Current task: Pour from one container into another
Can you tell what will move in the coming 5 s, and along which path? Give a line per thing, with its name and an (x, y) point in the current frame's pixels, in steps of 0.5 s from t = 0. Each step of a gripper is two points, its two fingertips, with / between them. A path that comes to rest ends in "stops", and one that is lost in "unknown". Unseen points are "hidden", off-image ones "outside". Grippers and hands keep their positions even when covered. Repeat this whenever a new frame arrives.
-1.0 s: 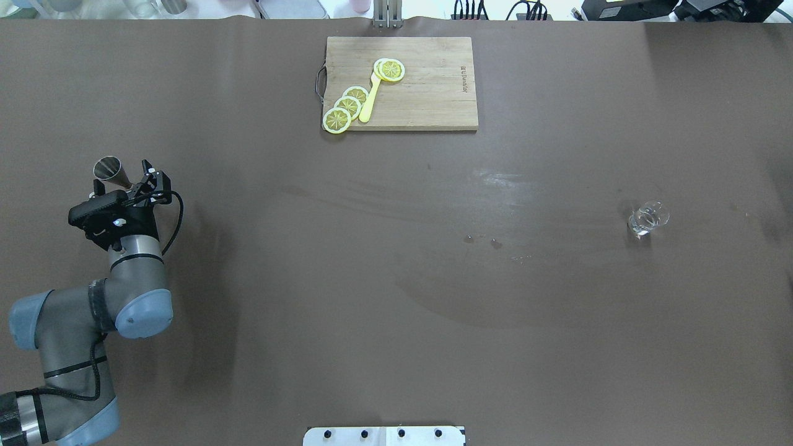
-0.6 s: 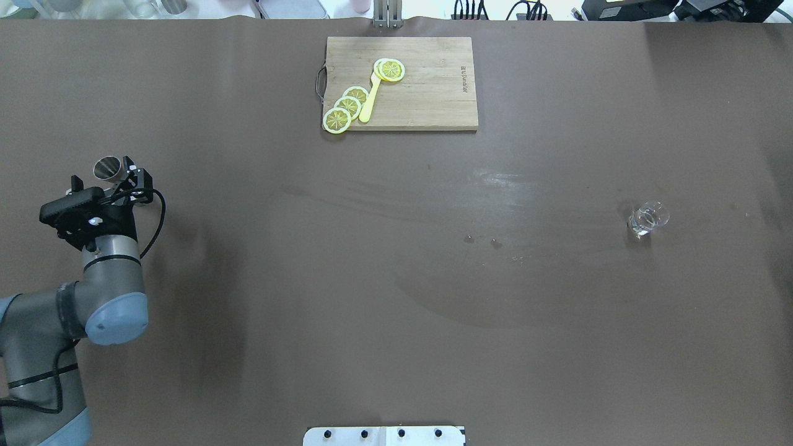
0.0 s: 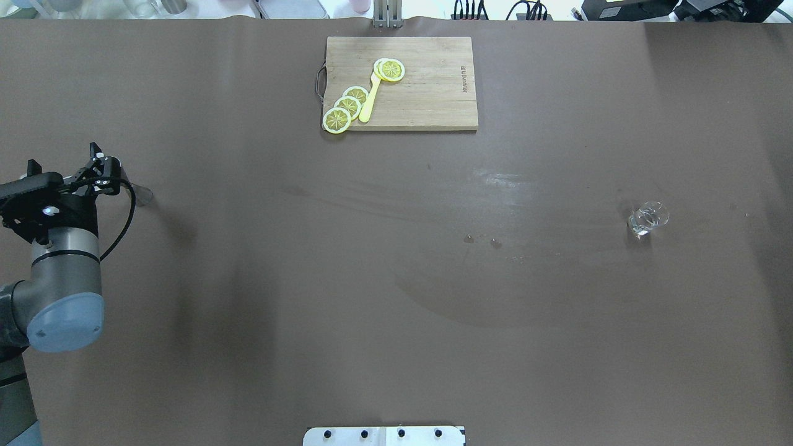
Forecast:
robot's left gripper: (38, 159)/(95, 145) (61, 135)/(123, 130) (133, 119)/(191, 130) (147, 119)/(197, 144) (106, 112)/(149, 142) (14, 92)/(56, 124) outside outside outside outside outside

